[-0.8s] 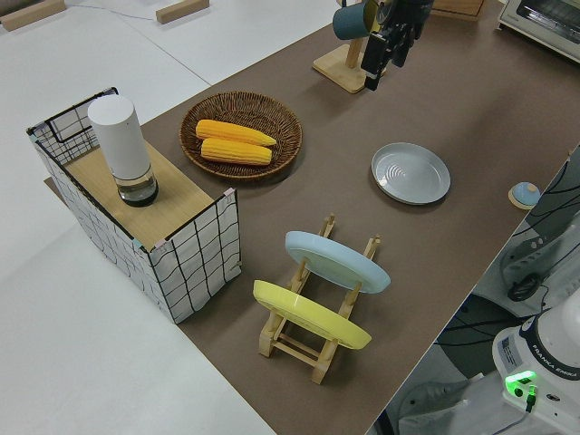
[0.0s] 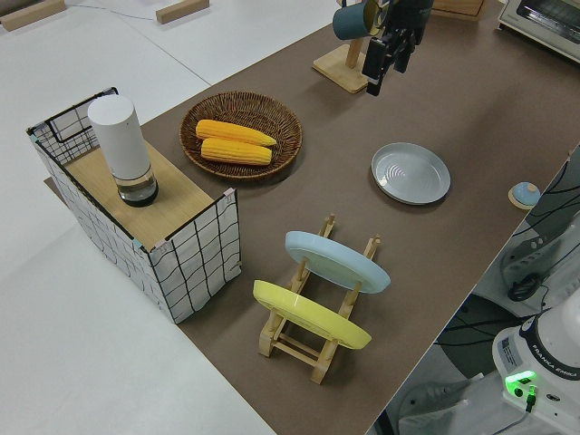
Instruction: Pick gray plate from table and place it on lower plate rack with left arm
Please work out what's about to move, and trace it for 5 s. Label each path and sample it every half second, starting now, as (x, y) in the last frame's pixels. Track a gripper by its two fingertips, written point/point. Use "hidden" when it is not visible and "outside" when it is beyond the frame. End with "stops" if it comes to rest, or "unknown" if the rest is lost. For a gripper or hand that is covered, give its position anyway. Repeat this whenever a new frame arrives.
gray plate: (411, 173) (411, 173) (411, 173) (411, 173) (411, 173) (411, 173) (411, 173) (411, 173) (412, 167) (417, 142) (422, 118)
black robot gripper: (372, 93)/(400, 71) (382, 118)/(407, 92) (387, 142)/(411, 115) (387, 167)/(410, 140) (386, 191)/(409, 166) (386, 206)/(408, 181) (388, 208)/(406, 187) (391, 203)/(401, 191) (395, 192)/(399, 186) (399, 162)/(403, 157) (403, 133)/(407, 128)

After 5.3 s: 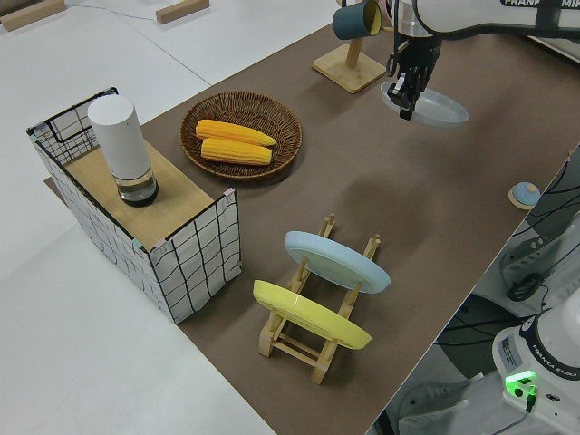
gray plate: (424, 105) (414, 121) (405, 137) (390, 161) (375, 187) (368, 201) (362, 214) (358, 221) stops
black robot gripper: (405, 118)/(409, 112) (397, 127)/(401, 122) (389, 137)/(393, 132) (376, 149)/(380, 145) (362, 162)/(366, 159) (355, 178)/(359, 175) (349, 194)/(353, 191) (344, 202)/(352, 199) (340, 200)/(356, 199) (346, 176)/(366, 175) (350, 142)/(374, 135)

